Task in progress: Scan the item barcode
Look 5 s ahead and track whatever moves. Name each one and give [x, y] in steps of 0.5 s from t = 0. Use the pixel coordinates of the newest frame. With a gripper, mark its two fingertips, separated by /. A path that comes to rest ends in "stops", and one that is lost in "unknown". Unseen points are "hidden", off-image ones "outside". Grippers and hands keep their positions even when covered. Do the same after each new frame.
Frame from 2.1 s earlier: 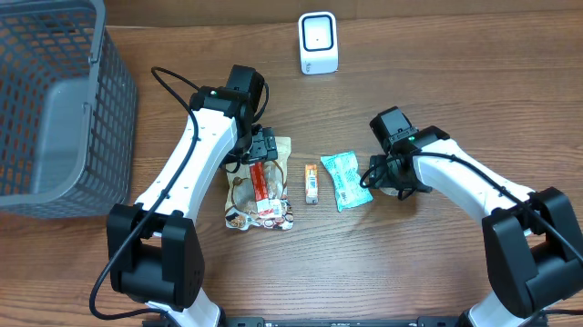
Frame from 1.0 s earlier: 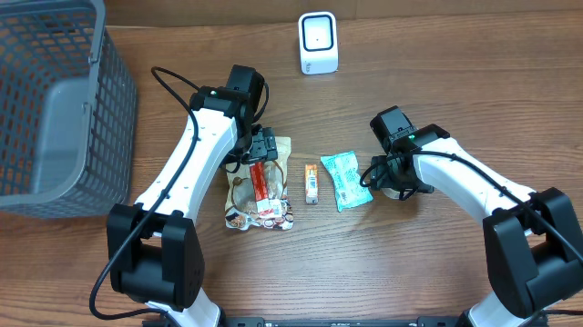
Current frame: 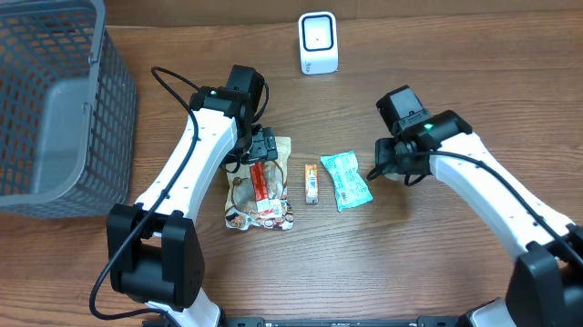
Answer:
small jar with green lid: [398, 166] [395, 151] hidden [350, 35] [329, 14] [323, 9] [321, 12] [323, 16] [326, 12] [328, 9] [355, 20]
robot's right gripper: [384, 163]/[413, 162] [381, 136]/[412, 134] [369, 73]/[402, 70] [339, 38]/[369, 33] [314, 25]/[340, 20] [315, 12]/[340, 11] [312, 13]/[337, 13] [313, 24]/[336, 26] [315, 13]/[337, 15] [315, 13]/[337, 16] outside

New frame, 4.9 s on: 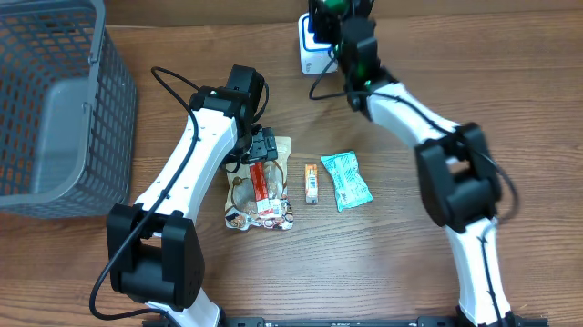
small jar with green lid: [333, 2] [414, 69] [468, 136] [473, 158] stops
teal packet: [346, 181] [346, 181] [346, 181] [346, 181] [346, 181] [346, 181] [349, 180] [362, 176] [375, 171] [383, 169] [383, 169]
robot's right gripper: outside/[342, 2] [424, 40]/[456, 49] [454, 135]/[482, 145] [448, 154]/[490, 171] [452, 130]/[497, 148] [384, 138]/[409, 142] [340, 167]/[362, 161] [348, 178]/[367, 172] [377, 169]/[405, 168] [379, 153]/[405, 152] [379, 159]/[379, 159]

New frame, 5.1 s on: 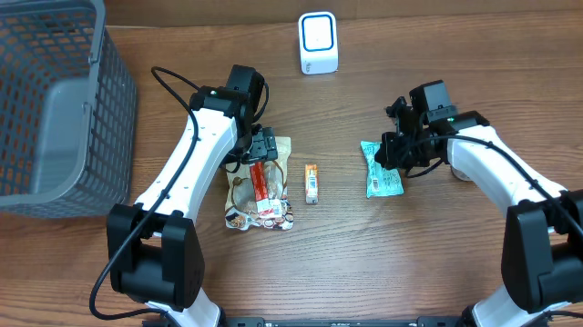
robot's right gripper: [375, 160]/[375, 160] [371, 161]/[371, 161] [369, 159]/[369, 159] [368, 164]/[368, 164] [365, 172]/[365, 172] [354, 159]/[354, 159] [393, 166]/[393, 166] [403, 168]/[403, 168] [396, 159]/[396, 159] [405, 150]/[405, 150] [400, 161]/[401, 161]

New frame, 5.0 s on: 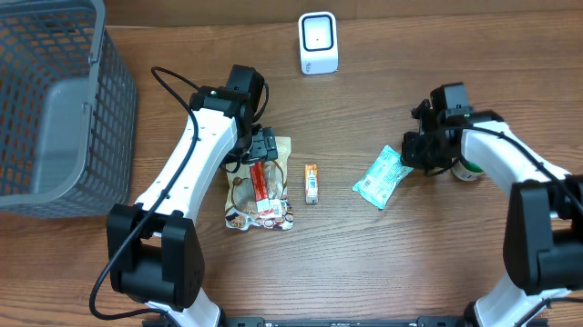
teal packet: [383, 176] [383, 176] [383, 176] [383, 176] [383, 176] [383, 176] [383, 176] [381, 177] [377, 178] [374, 174] [370, 164]
robot's left gripper: [221, 164]/[265, 156] [221, 164]/[265, 156] [236, 159]/[275, 150] [325, 152]/[325, 152] [367, 173]/[367, 173] [365, 182]/[365, 182] [365, 181]/[365, 181] [364, 181]/[364, 181] [364, 182]/[364, 182] [352, 157]/[352, 157] [260, 121]/[280, 117]
robot's right gripper: [400, 161]/[401, 161] [410, 155]/[410, 155] [414, 167]/[415, 168] [415, 160]/[421, 161] [411, 154]/[428, 157] [406, 159]/[426, 163] [391, 160]/[415, 165] [382, 167]/[400, 171] [384, 173]/[390, 175] [384, 174]/[385, 174] [379, 157]/[380, 156]

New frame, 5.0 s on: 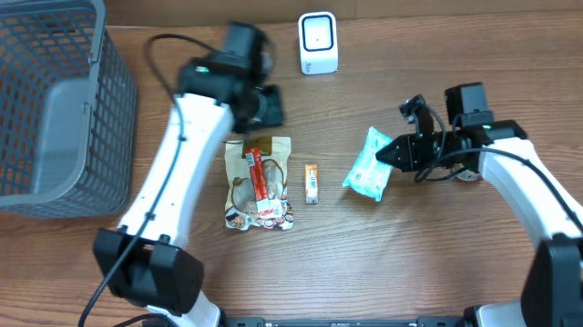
teal packet: [370, 164] [372, 158] [379, 133] [387, 37] hidden [315, 4] [311, 4] [322, 4] [324, 3] [321, 5] [322, 11]
robot's left gripper: [260, 121]/[280, 117] [179, 124]/[221, 105] stops
robot's right gripper: [379, 157]/[380, 156] [381, 151]/[382, 150] [391, 123]/[392, 123] [421, 13]/[423, 12] outside [319, 11]/[321, 9] [316, 12]/[317, 10] [323, 3]/[324, 2] [324, 5]/[326, 4] [325, 15]/[327, 14] [328, 17]/[329, 16]

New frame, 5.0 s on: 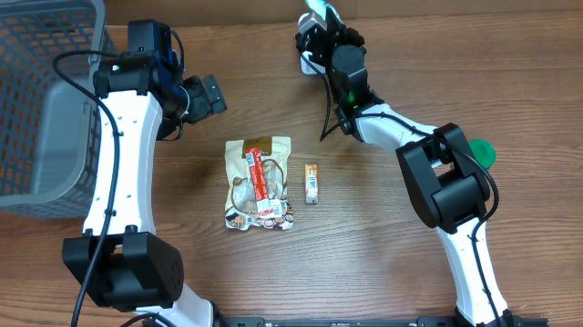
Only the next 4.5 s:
teal packet: [322, 11] [310, 27] [313, 22] hidden [377, 142] [391, 165] [392, 169] stops
robot's right gripper: [328, 17]/[329, 16] [317, 33]/[318, 32] [322, 30]/[323, 29] [346, 20]/[348, 19] [380, 134]/[382, 133] [376, 152]/[414, 136] [367, 152]/[402, 146] [371, 156]/[403, 155] [370, 159]/[405, 157] [374, 153]/[411, 147]

